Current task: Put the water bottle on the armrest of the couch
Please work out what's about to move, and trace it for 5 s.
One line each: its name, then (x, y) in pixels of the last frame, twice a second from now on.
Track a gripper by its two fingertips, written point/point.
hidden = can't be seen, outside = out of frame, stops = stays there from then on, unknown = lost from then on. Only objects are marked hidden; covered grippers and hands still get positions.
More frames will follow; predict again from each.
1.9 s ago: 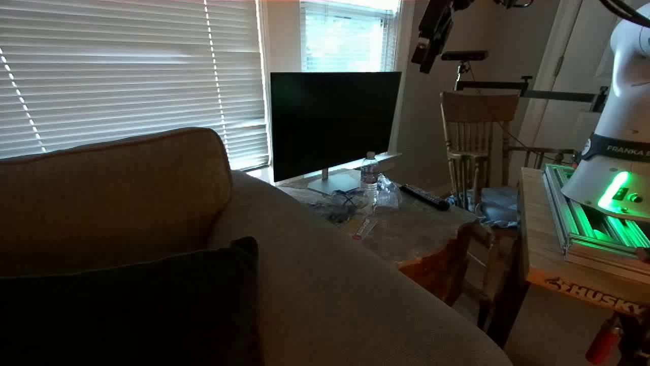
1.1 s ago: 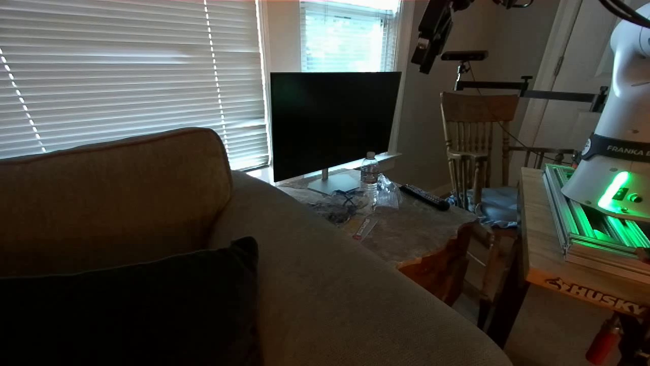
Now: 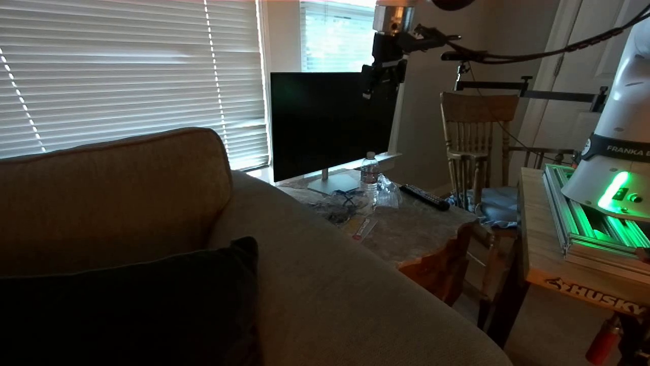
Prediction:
gripper: (389, 100)/(368, 107) (376, 118)/(354, 126) (376, 131)/(355, 139) (381, 133)/(362, 141) (382, 134)/(362, 141) (384, 136)/(365, 144) (385, 141)/(367, 149) (383, 143)/(365, 150) (381, 145)/(363, 152) (380, 148)/(362, 155) (376, 153)/(365, 157)

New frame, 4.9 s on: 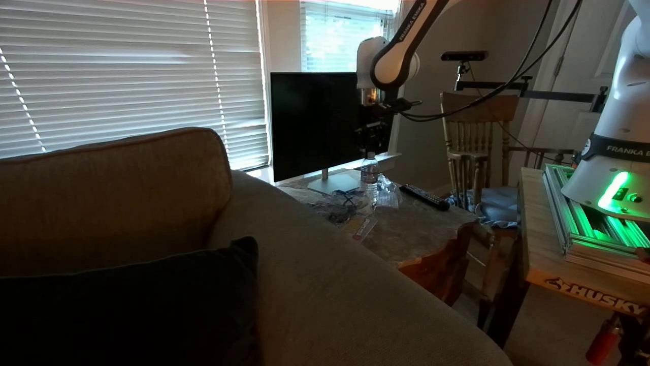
clear plastic water bottle: (370, 176) (370, 176) (371, 173) (372, 170) (374, 165) (379, 157) (389, 156) (403, 151) (409, 138) (413, 130) (406, 146)
gripper: (376, 153)/(365, 157) (375, 153)/(364, 157) (373, 155)/(367, 157) (373, 152)/(367, 154) (379, 140)/(373, 142) (386, 128)/(380, 130) (394, 122)/(389, 125) (413, 113)/(410, 118) (422, 87)/(422, 93) (416, 84)/(416, 90) (408, 97)/(409, 103)

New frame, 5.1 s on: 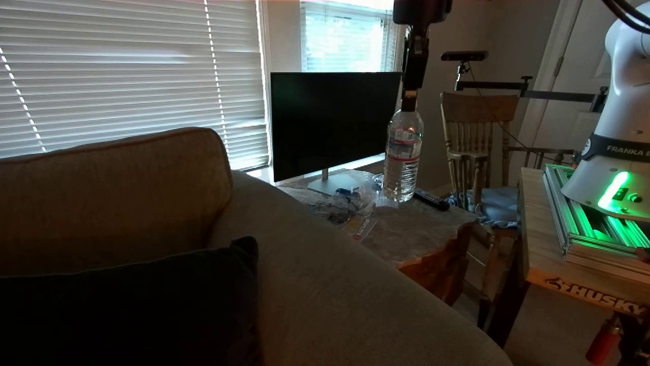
clear plastic water bottle: (403, 153) (391, 170) (380, 186) (370, 202) (360, 218) (358, 220) (356, 223) (354, 226) stops
gripper: (406, 104)/(406, 109) (395, 117)/(396, 123) (383, 125)/(385, 130) (373, 143)/(373, 148) (367, 159)/(366, 166) (366, 165)/(365, 172) (364, 167)/(363, 175) (364, 166)/(362, 176) (364, 153)/(360, 173) (375, 126)/(374, 145) (404, 62)/(410, 71)

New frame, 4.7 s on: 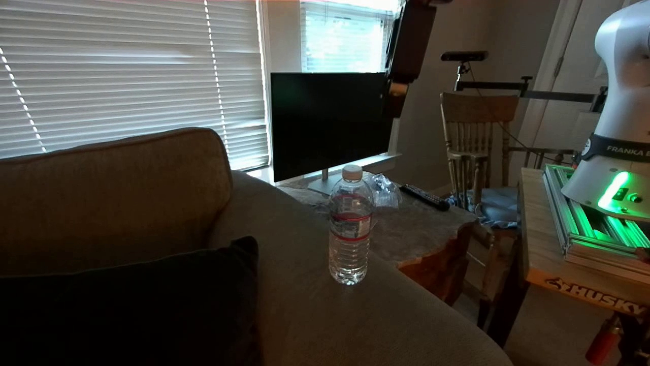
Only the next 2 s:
gripper: (387, 96)/(389, 113) (418, 34)/(431, 32) outside stops

